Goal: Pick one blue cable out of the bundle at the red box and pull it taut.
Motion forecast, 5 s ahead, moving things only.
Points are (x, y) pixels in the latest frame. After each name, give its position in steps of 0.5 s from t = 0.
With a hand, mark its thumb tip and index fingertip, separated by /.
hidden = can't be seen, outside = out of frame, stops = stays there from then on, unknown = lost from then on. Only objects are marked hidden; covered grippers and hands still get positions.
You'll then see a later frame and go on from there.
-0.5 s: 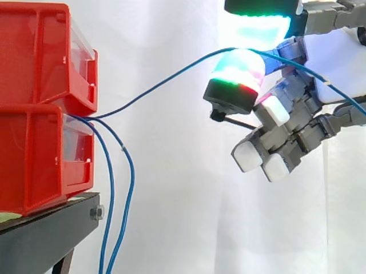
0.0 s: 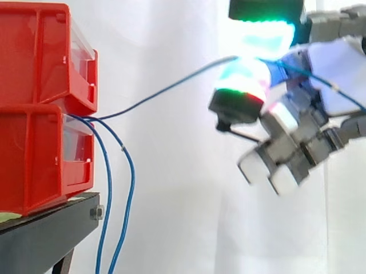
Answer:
blue cable: (226, 60) (229, 85) (231, 110) (233, 130) stops
robot hand: (252, 51)/(249, 63) (257, 79)/(253, 90) (262, 107)/(258, 117) (266, 129)/(261, 139) stops

